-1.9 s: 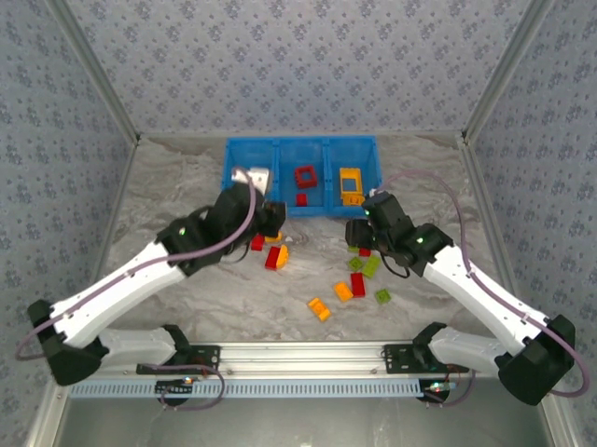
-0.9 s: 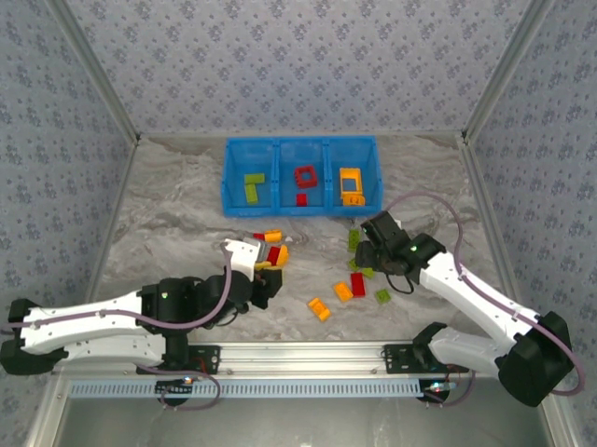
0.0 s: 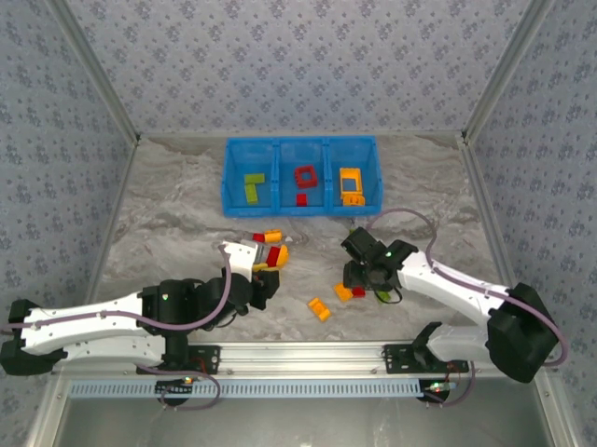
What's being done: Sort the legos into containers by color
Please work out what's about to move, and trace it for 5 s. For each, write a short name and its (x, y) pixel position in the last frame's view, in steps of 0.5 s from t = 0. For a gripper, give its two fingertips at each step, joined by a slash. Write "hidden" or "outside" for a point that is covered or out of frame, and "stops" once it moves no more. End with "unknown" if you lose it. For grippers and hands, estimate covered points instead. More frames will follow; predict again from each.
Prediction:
long red lego brick: (357, 285) (357, 285) (357, 285) (345, 258) (303, 198) (296, 195) (290, 196) stops
robot's left gripper: (266, 267)/(276, 270) (268, 268)/(278, 271) (269, 268)/(279, 272) (270, 259)/(281, 262) (261, 240)/(273, 243) (263, 243)/(275, 245) (265, 245)/(277, 247) (264, 250)/(276, 253) (249, 244)/(260, 244) (259, 242)/(280, 241) (265, 244)/(286, 243)
robot's right gripper: (351, 280)/(373, 281) (349, 276)/(368, 279) (352, 280)/(365, 282) (344, 253)/(355, 254) (296, 185)/(305, 185) (291, 186)/(299, 187) (285, 186)/(299, 188) (290, 171)/(304, 174) (307, 182)/(323, 183) (322, 244)/(339, 240) (326, 259)/(344, 254)

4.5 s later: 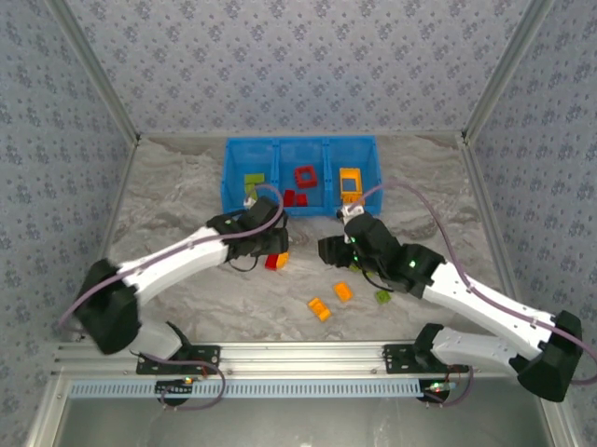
robot's left gripper: (259, 243)/(280, 241) (265, 244)/(286, 243) (252, 259)/(269, 259) (243, 251)/(262, 252) (248, 247)/(266, 247) (251, 242)/(261, 243) (254, 224)/(264, 226) (297, 192)/(306, 193) (301, 186)/(310, 185) (302, 190)/(316, 189) (282, 170)/(297, 168)
robot's right gripper: (322, 243)/(338, 239) (326, 259)/(344, 255) (327, 254)/(345, 250) (324, 254)/(343, 250) (323, 254)/(342, 250) (323, 254)/(341, 250) (327, 244)/(345, 241) (340, 212)/(359, 213) (340, 212)/(358, 214) (336, 212)/(353, 213) (309, 231)/(327, 228)

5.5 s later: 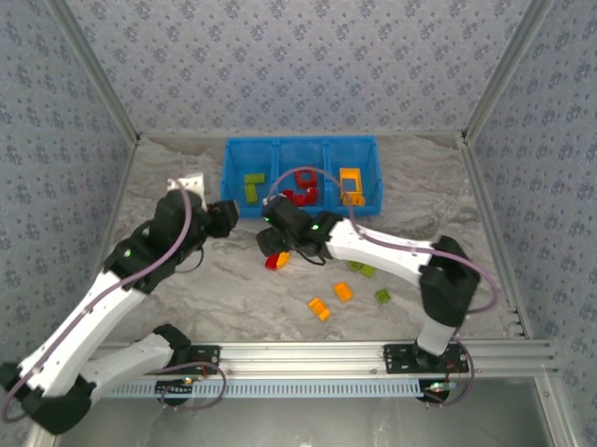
robot's left gripper: (215, 207)/(231, 205) (192, 233)/(208, 230) (197, 233)/(212, 231) (216, 227)/(231, 225) (277, 209)/(291, 210) (283, 208)/(297, 210) (282, 207)/(296, 209) (271, 222)/(286, 224) (257, 272)/(276, 280) (259, 269)/(276, 278) (265, 259)/(276, 264)
robot's right gripper: (266, 240)/(289, 230) (262, 240)/(282, 225) (270, 238)/(278, 231) (291, 210)/(301, 205) (352, 179)/(362, 179) (356, 178)/(366, 177) (356, 189)/(373, 187) (355, 173)/(372, 173) (320, 222)/(341, 217) (307, 268)/(325, 261) (307, 268)/(324, 261)

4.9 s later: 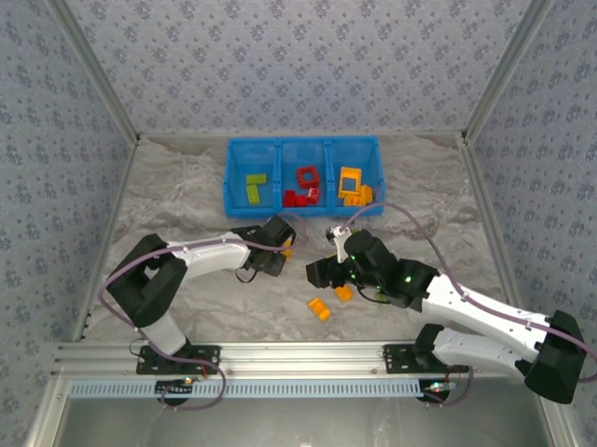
red rectangular lego brick: hidden (272, 249) hidden hidden hidden (298, 184) stops
robot's left gripper: (264, 259)/(276, 264) (260, 256)/(269, 259) (293, 198)/(302, 200) (300, 181)/(309, 181) (290, 183)/(303, 184) (293, 173)/(308, 175) (253, 178)/(273, 179) (224, 237)/(241, 238) (229, 240)/(244, 242) (253, 232)/(268, 234) (287, 208)/(301, 211)
robot's right gripper: (307, 268)/(324, 261) (311, 260)/(328, 254) (324, 220)/(343, 218) (329, 215)/(348, 213) (332, 217)/(351, 216) (335, 225)/(353, 224) (292, 245)/(314, 245) (276, 251)/(296, 254) (282, 250)/(289, 251) (313, 210)/(320, 211) (355, 177)/(361, 177)

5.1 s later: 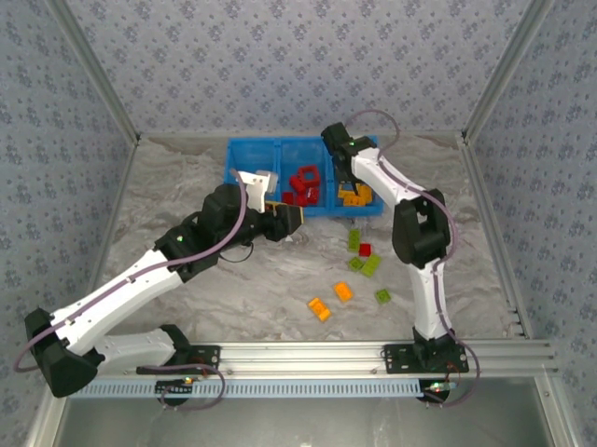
long green lego brick: (354, 240) (354, 240) (354, 240) (354, 240) (354, 240) (354, 240) (354, 240) hidden hidden (258, 181) (260, 185)
robot's left gripper: (287, 208)/(301, 211) (287, 209)/(301, 211) (287, 209)/(301, 212) (306, 229)/(323, 231) (338, 234)/(361, 236) (343, 231)/(364, 233) (345, 235)/(359, 236) (341, 238)/(351, 239) (300, 207)/(311, 207) (246, 184)/(254, 181) (257, 181)/(266, 177)
robot's right gripper: (357, 175)/(363, 174) (363, 173)/(371, 172) (355, 168)/(369, 167) (376, 157)/(396, 160) (393, 242)/(414, 241) (384, 245)/(404, 245) (385, 244)/(405, 244) (385, 243)/(404, 243) (371, 234)/(390, 233) (325, 236)/(344, 230) (324, 237)/(343, 231)

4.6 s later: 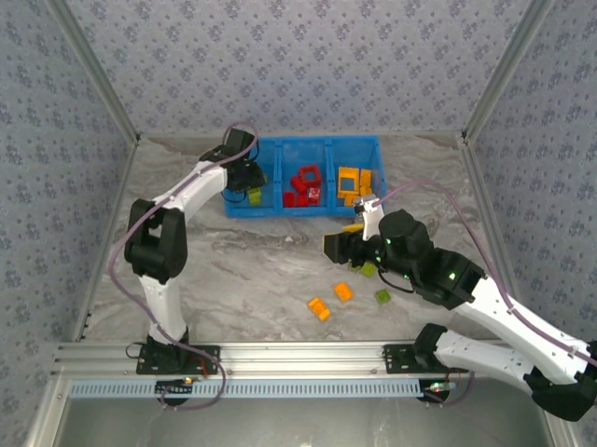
long green lego brick: (258, 181) (260, 186) (264, 190) (265, 191) (265, 191) (265, 191) (265, 191) hidden (265, 191) stops
long orange lego brick: (319, 309) (319, 309) (319, 309) (319, 309) (319, 309) (321, 309) (336, 277) (364, 199) (349, 189) (341, 196) (340, 197)
robot's left gripper: (249, 184)/(258, 181) (257, 183)/(266, 179) (252, 187)/(266, 182) (235, 173)/(252, 165) (236, 222)/(254, 222) (212, 256)/(227, 257) (216, 255)/(232, 256) (272, 221)/(290, 224) (312, 204)/(331, 211) (320, 206)/(340, 214) (321, 210)/(340, 217)
robot's right gripper: (324, 237)/(343, 230) (324, 237)/(343, 230) (306, 238)/(325, 227) (270, 257)/(290, 236) (311, 294)/(333, 280) (311, 310)/(331, 298) (317, 303)/(327, 297) (357, 195)/(368, 196) (344, 185)/(354, 187) (340, 187)/(352, 190) (345, 172)/(359, 175)

